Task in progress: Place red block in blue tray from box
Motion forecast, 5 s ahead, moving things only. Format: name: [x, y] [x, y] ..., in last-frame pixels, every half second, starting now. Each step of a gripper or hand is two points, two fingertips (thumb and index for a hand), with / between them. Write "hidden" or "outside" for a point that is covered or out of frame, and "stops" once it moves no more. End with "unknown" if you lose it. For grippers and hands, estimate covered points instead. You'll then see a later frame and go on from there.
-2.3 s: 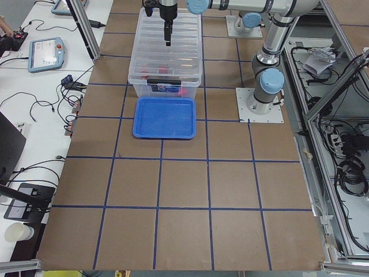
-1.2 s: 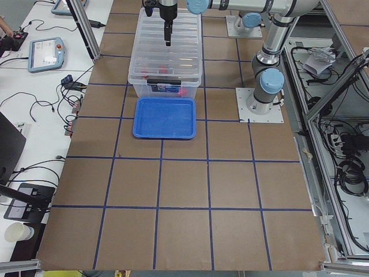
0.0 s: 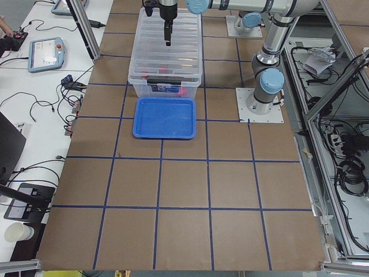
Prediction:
clear plastic box lid: [167, 41] [167, 38] [168, 35] [168, 28] [169, 21] [169, 18] stops
black robot gripper: [168, 46]/[168, 41] [168, 45]/[168, 40] [167, 44]/[167, 39] [165, 48]/[165, 43] [164, 56]/[164, 50] [164, 66]/[164, 60] [164, 72]/[164, 67] [164, 78]/[164, 72] [164, 82]/[165, 77] [166, 84]/[166, 80] [167, 87]/[167, 83]

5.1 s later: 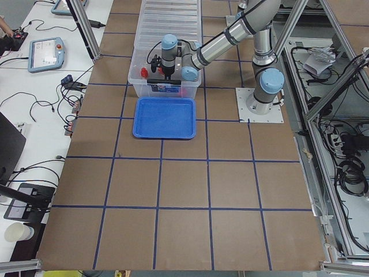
red block: hidden hidden hidden [162, 66] [163, 89] [164, 112] [164, 116] stops
black robot gripper: [167, 88]/[167, 84] [164, 79]/[164, 75] [161, 71]/[161, 67] [158, 70]/[158, 66] [159, 94]/[159, 89] [159, 116]/[159, 112] [158, 109]/[158, 104] [160, 97]/[160, 91] [164, 77]/[164, 71] [168, 57]/[168, 52] [170, 44]/[170, 39]
human hand: [14, 33]/[13, 37] [10, 33]/[9, 37] [7, 33]/[6, 37] stops

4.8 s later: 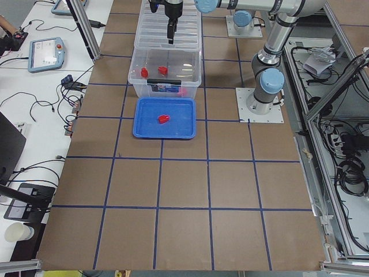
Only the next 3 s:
clear plastic box lid: [170, 17] [169, 22] [168, 28] [168, 33] [167, 39] stops

